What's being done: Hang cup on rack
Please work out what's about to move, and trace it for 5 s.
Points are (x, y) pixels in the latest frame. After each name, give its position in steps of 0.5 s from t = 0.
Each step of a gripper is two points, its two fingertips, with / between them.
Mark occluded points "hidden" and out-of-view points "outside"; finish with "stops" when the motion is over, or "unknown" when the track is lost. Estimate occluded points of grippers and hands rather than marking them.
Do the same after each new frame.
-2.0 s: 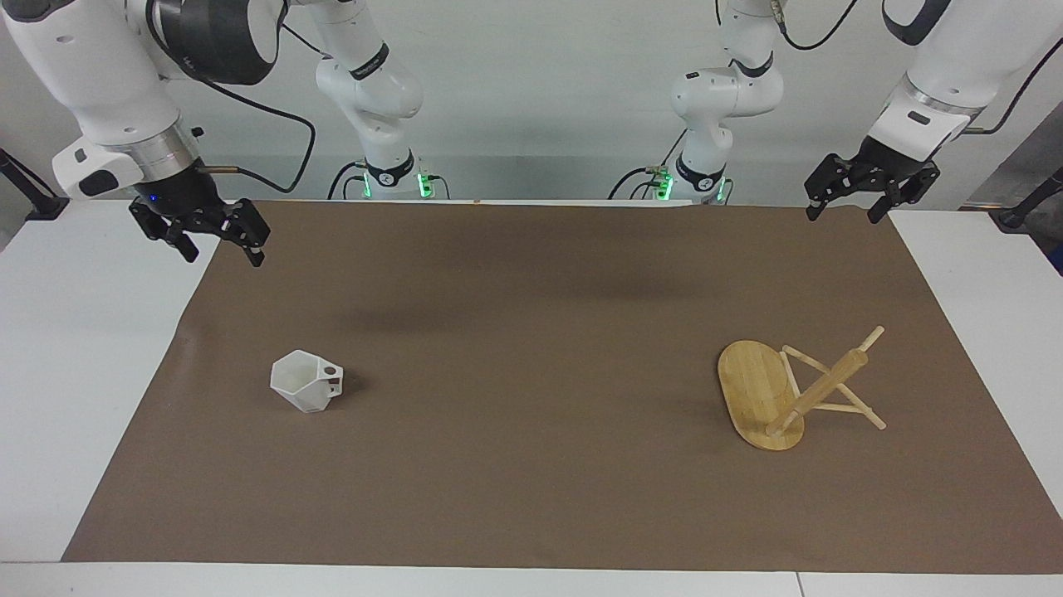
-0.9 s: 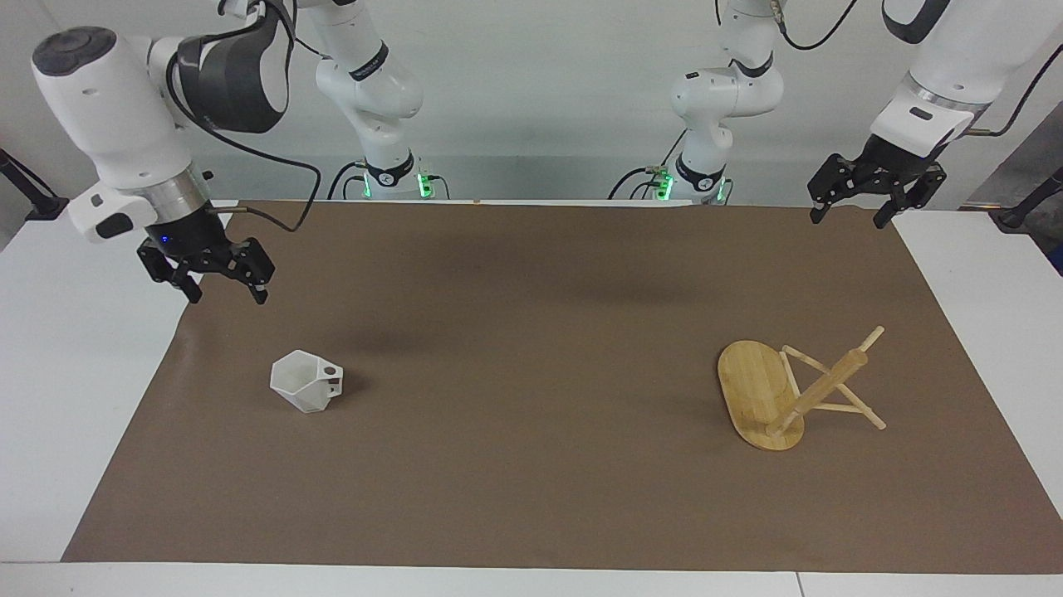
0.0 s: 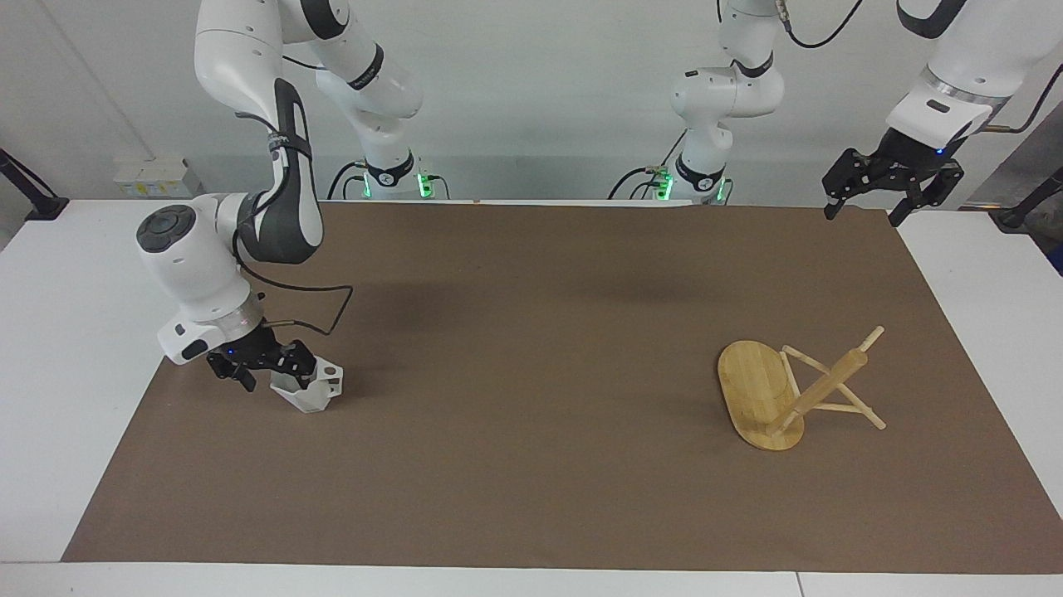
white hexagonal cup: (306, 381) (306, 381) (306, 381) (306, 381) (295, 384) (300, 347) (366, 265) (497, 253) (544, 253) (618, 229) (625, 229)
left gripper: (251, 390)/(306, 386) (236, 388)/(291, 384) (236, 388)/(290, 383) (253, 384)/(292, 383) (268, 385)/(277, 383) (275, 348)/(281, 345) (327, 269)/(334, 264) (455, 256)/(460, 251) (501, 260)/(506, 253) (580, 237)/(585, 232) (587, 237)/(592, 232)
right gripper: (829, 217)/(894, 224) (825, 217)/(890, 225) (824, 217)/(889, 226) (821, 219)/(884, 226) (813, 219)/(878, 226) (815, 220)/(878, 226) (820, 238)/(886, 245) (806, 232)/(871, 258) (795, 228)/(860, 262) (744, 222)/(787, 265) (723, 217)/(764, 261)

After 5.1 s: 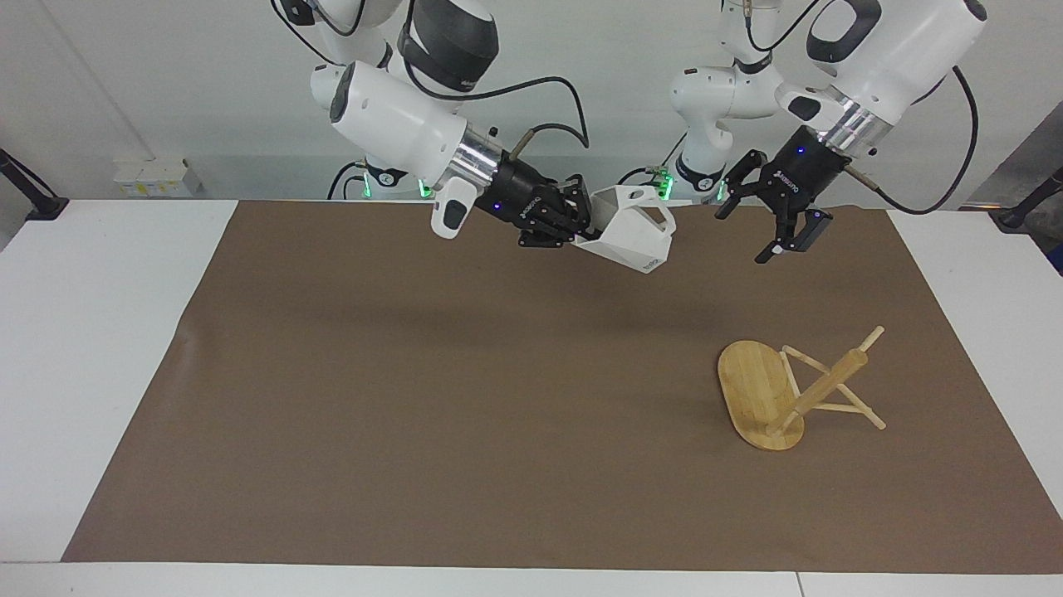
left gripper: (588, 237)/(593, 232) (609, 236)/(614, 231) stops
right gripper: (719, 216)/(759, 260) (704, 216)/(744, 265) (682, 204)/(706, 260) (669, 206)/(689, 265) (651, 206)/(667, 265) (651, 209)/(662, 267) (651, 211)/(661, 269) (651, 214)/(659, 270) (653, 217)/(659, 270) (657, 217)/(661, 268) (662, 215)/(665, 265)

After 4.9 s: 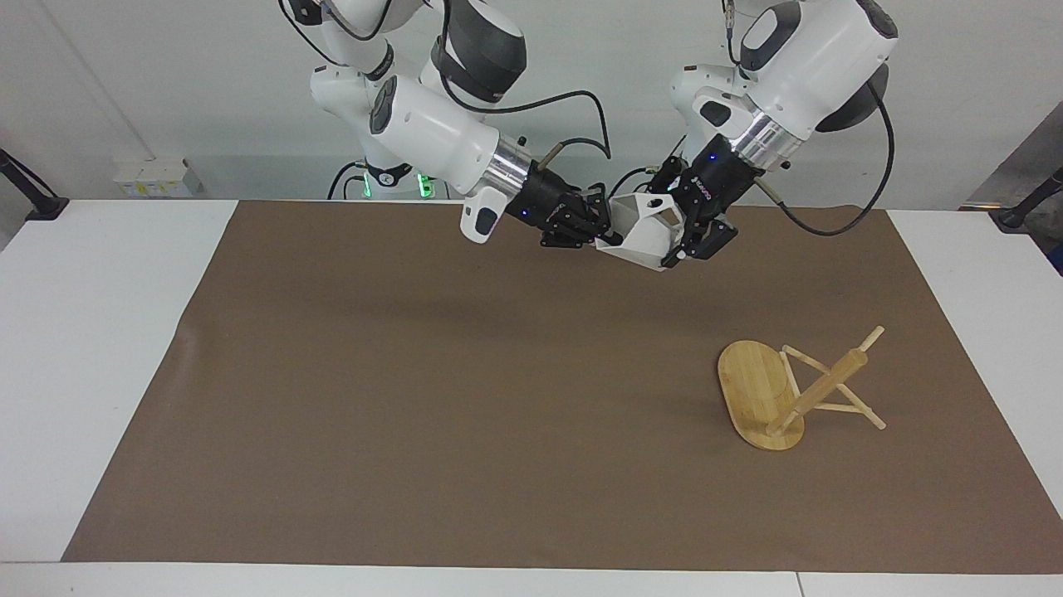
white hexagonal cup: (640, 231) (642, 229) (646, 227) (663, 246) (677, 262) (703, 292) (728, 329) (740, 337) (748, 347) (765, 364) (770, 368)
left gripper: (610, 240)/(615, 235) (613, 240)/(618, 235) (616, 240)/(621, 234) (598, 248)/(621, 234) (501, 258)/(544, 239) (285, 259)/(346, 246) (211, 253)/(281, 253) (209, 248)/(279, 248) (219, 243)/(285, 244) (217, 242)/(282, 242) (209, 240)/(276, 240)
right gripper: (661, 216)/(664, 265) (664, 214)/(666, 264) (668, 212)/(669, 260) (675, 217)/(693, 271) (682, 233)/(710, 278) (696, 266)/(734, 293) (717, 303)/(757, 325) (725, 309)/(768, 327) (726, 320)/(776, 331) (733, 337)/(787, 340) (734, 345)/(785, 343)

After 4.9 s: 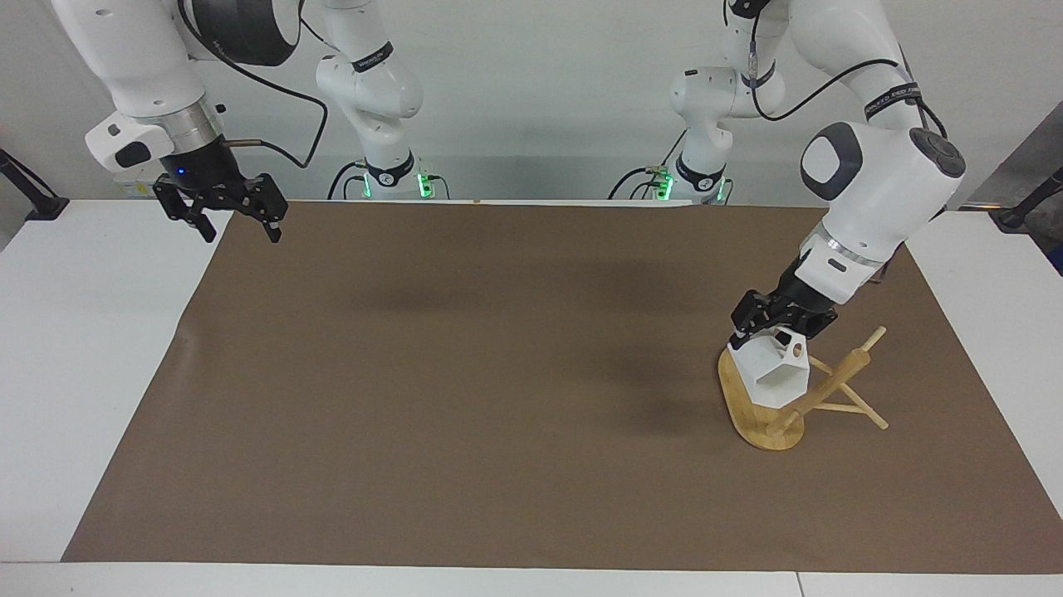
white hexagonal cup: (771, 368) (770, 368) (780, 367) (789, 385) stops
right gripper: (734, 345)/(786, 343) (733, 345)/(785, 343) (745, 343)/(795, 342) (746, 341)/(795, 343) (753, 333)/(804, 337) (772, 302)/(830, 308) (789, 248)/(851, 259) (791, 231)/(855, 243) (790, 231)/(856, 241) (796, 214)/(862, 222) (796, 208)/(861, 216)

